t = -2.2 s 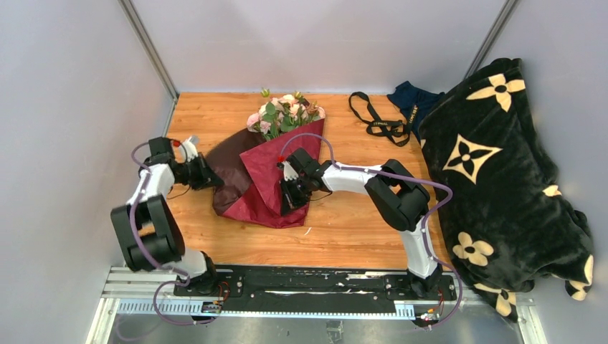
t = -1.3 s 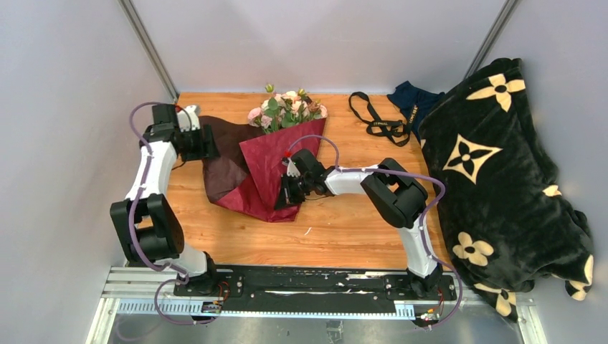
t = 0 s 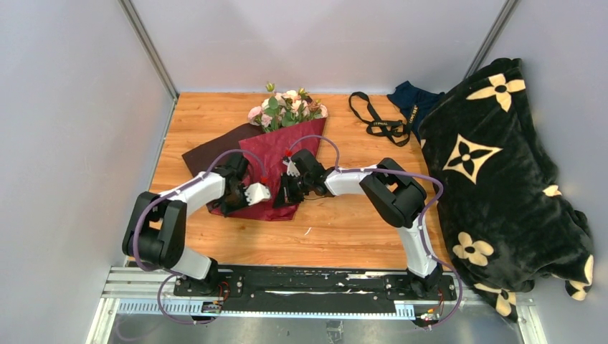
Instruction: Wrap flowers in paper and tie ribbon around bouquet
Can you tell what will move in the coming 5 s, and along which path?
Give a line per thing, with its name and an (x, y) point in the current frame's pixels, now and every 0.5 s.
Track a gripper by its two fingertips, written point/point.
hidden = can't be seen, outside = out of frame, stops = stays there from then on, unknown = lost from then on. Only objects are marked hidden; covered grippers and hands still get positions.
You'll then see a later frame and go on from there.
dark red wrapping paper: (259, 170) (258, 170) (258, 170) (260, 169) (272, 164) (288, 165) stops
robot's left gripper: (228, 213)/(228, 214) (190, 214)/(195, 219) (197, 191)/(214, 186) (209, 188)/(213, 186) (248, 168)/(248, 168) (280, 167)/(280, 167) (284, 175)/(284, 175) (285, 178)/(285, 178) (295, 182)/(295, 182) (299, 185)/(299, 185) (298, 189)/(298, 190)
robot's right gripper: (275, 207)/(275, 207) (275, 206)/(275, 206) (274, 206)/(274, 206) (275, 206)/(275, 206) (275, 206)/(275, 206) (275, 205)/(275, 205) (278, 200)/(278, 200) (305, 176)/(308, 177) (308, 169)/(308, 169) (313, 174)/(313, 174) (310, 127)/(318, 126)

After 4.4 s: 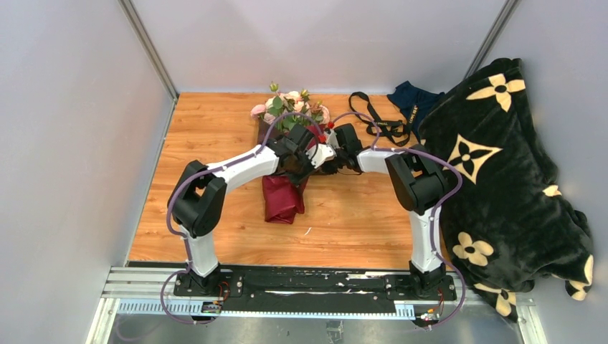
robot's left gripper: (304, 182)/(304, 182) (297, 189)/(297, 189) (297, 189)/(297, 190) (297, 189)/(297, 190) (304, 164)/(310, 182) (252, 144)/(270, 149) (266, 161)/(276, 161) (276, 156)/(276, 156) (308, 138)/(308, 138) (320, 147)/(320, 147) (324, 149)/(324, 149)
robot's right gripper: (307, 173)/(307, 173) (322, 138)/(328, 139) (279, 152)/(286, 150) (281, 155)/(281, 155) (289, 149)/(289, 149) (289, 150)/(289, 150) (290, 151)/(290, 151) (291, 152)/(294, 151) (316, 145)/(324, 142) (312, 156)/(320, 155) (305, 168)/(312, 167)

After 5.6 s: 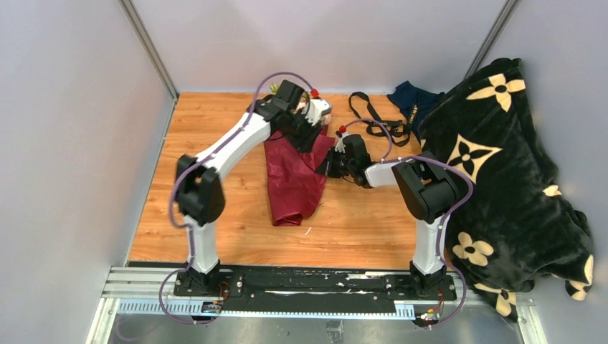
robot's left gripper: (305, 142)/(312, 151) (298, 209)/(298, 210) (298, 230)/(297, 233) (294, 212)/(294, 212) (280, 240)/(280, 240) (301, 210)/(301, 214) (302, 217)/(302, 223) (303, 217)/(302, 223) (303, 221)/(301, 228) (275, 127)/(278, 141) (272, 129)/(270, 139)
robot's right gripper: (315, 171)/(315, 171) (314, 172)/(314, 172) (314, 173)/(314, 173) (314, 172)/(314, 172) (314, 170)/(314, 170) (312, 168)/(312, 168) (328, 152)/(336, 153) (309, 168)/(309, 168) (301, 199)/(301, 199) stops

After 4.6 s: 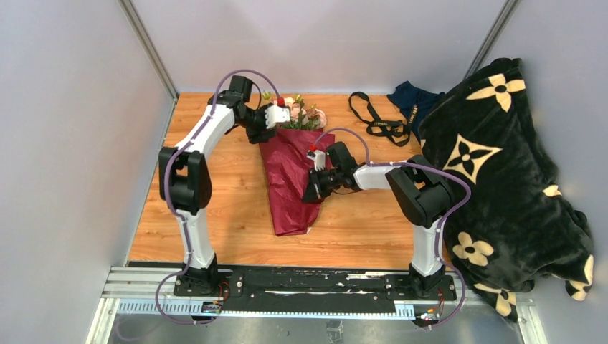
dark red wrapping paper: (294, 175) (294, 176) (294, 176) (295, 177) (296, 178) (296, 179) (296, 180) (296, 180) (297, 183) (299, 187) (301, 188)
bunch of pink flowers: (287, 116) (287, 116) (288, 116) (289, 117) (288, 118) (287, 119) (287, 120) (287, 120) (292, 124) (297, 129) (305, 131)
robot's left gripper: (269, 127)/(270, 141) (272, 125)/(271, 135) (279, 124)/(278, 133) (282, 125)/(283, 128) (274, 119)/(281, 129) (301, 218)/(298, 230) (302, 217)/(298, 231) (303, 217)/(298, 231) (302, 216)/(297, 231) (286, 217)/(275, 246) (295, 238)/(283, 266)
robot's right gripper: (303, 201)/(303, 201) (304, 202)/(304, 202) (304, 202)/(304, 202) (305, 204)/(305, 204) (307, 206)/(307, 206) (309, 201)/(309, 201) (324, 185)/(337, 185) (311, 171)/(323, 174) (313, 177)/(313, 177) (311, 186)/(311, 186) (314, 189)/(314, 189)

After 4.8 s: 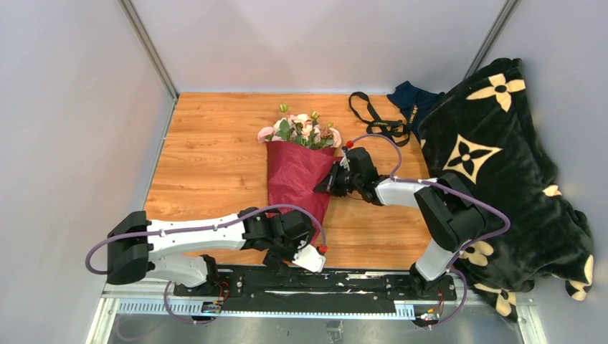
dark red wrapping paper: (299, 189) (303, 186) (308, 183) (312, 180) (311, 178) (308, 177) (306, 174) (306, 173) (305, 175) (303, 177) (301, 178)
bunch of pink flowers: (300, 132) (309, 130) (319, 128) (328, 126) (330, 125) (330, 125) (331, 125) (333, 125) (334, 127) stops
robot's left gripper: (295, 233)/(283, 261) (294, 241)/(282, 268) (284, 180)/(295, 209) (303, 207)/(308, 237) (286, 211)/(285, 242) (284, 202)/(286, 229) (282, 208)/(282, 208) stops
robot's right gripper: (314, 190)/(314, 190) (314, 187)/(314, 187) (318, 181)/(318, 181) (322, 174)/(322, 174) (321, 170)/(321, 170) (321, 169)/(321, 169) (321, 169)/(321, 169) (352, 176)/(364, 179) (315, 162)/(317, 162) (323, 196)/(328, 198) (310, 185)/(324, 194)

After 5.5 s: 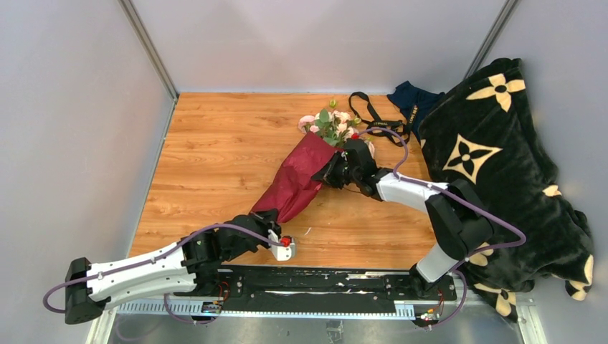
dark red wrapping paper: (299, 178) (302, 175) (299, 177) (300, 178) (302, 183) (305, 192) (308, 200) stops
bunch of pink flowers: (335, 128) (335, 124) (334, 123) (332, 122) (321, 121) (311, 127) (303, 132) stops
robot's left gripper: (277, 211)/(277, 211) (281, 213)/(282, 234) (289, 177)/(307, 201) (289, 209)/(292, 213) (302, 194)/(307, 223) (270, 203)/(270, 228) (340, 209)/(317, 228) (335, 222)/(314, 228) (316, 224)/(316, 224) (309, 224)/(309, 224) (308, 223)/(308, 223)
robot's right gripper: (313, 177)/(313, 177) (313, 170)/(313, 170) (310, 171)/(310, 171) (307, 170)/(307, 170) (308, 171)/(308, 171) (309, 192)/(309, 192) (312, 191)/(312, 191) (308, 193)/(308, 193) (308, 194)/(313, 190) (369, 117)/(381, 118) (363, 126)/(372, 125)

